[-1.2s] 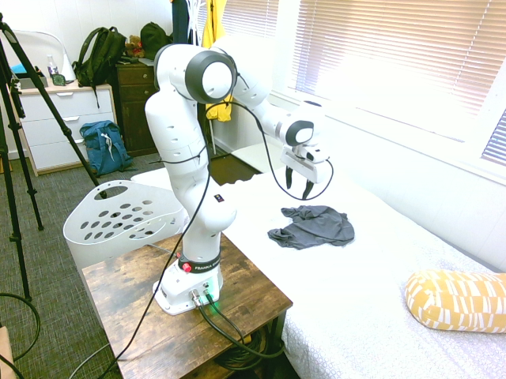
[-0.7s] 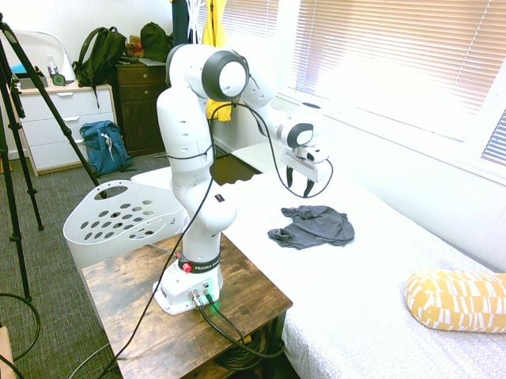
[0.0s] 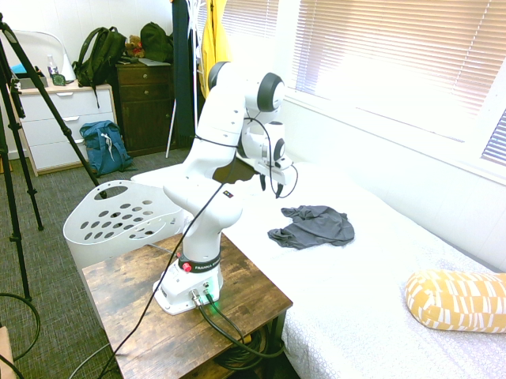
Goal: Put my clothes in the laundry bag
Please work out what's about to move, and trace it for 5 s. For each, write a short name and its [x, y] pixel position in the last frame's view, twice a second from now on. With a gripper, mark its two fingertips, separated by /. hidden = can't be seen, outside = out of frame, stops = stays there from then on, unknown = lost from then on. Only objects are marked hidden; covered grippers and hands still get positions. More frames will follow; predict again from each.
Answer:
dark gray garment: [313, 227] [313, 227] [313, 227] [313, 227] [313, 226] [313, 220] [312, 206] [256, 192] [199, 197] [174, 215] [183, 221]
robot gripper: [263, 190]/[277, 198] [274, 224]/[283, 233] [275, 229]/[283, 236] [276, 231]/[283, 237] [278, 228]/[283, 232] [284, 194]/[288, 197] [287, 143]/[292, 145] [212, 78]/[218, 79] [131, 83]/[137, 85] [86, 151]/[96, 152] [104, 146]/[122, 148]

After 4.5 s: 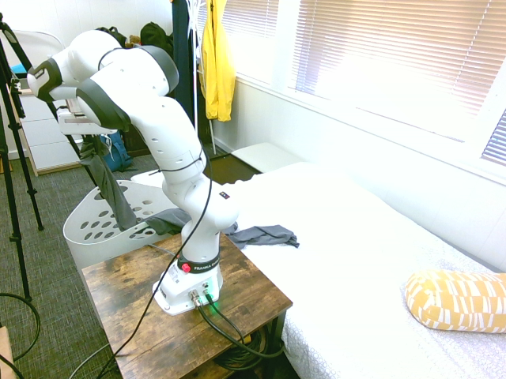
dark gray garment: [174, 215] [184, 221] [191, 226] [191, 226] [191, 226] [191, 226] [191, 226] [191, 226] [191, 226] [196, 223] [191, 211]
robot gripper: [85, 151]/[97, 152] [105, 145]/[124, 148] [147, 148]/[169, 151] [229, 179]/[246, 185] [247, 212]/[261, 219] [243, 229]/[257, 237] [241, 236]/[254, 243] [241, 235]/[251, 240] [242, 233]/[248, 237] [247, 215]/[251, 217] [217, 174]/[221, 176]

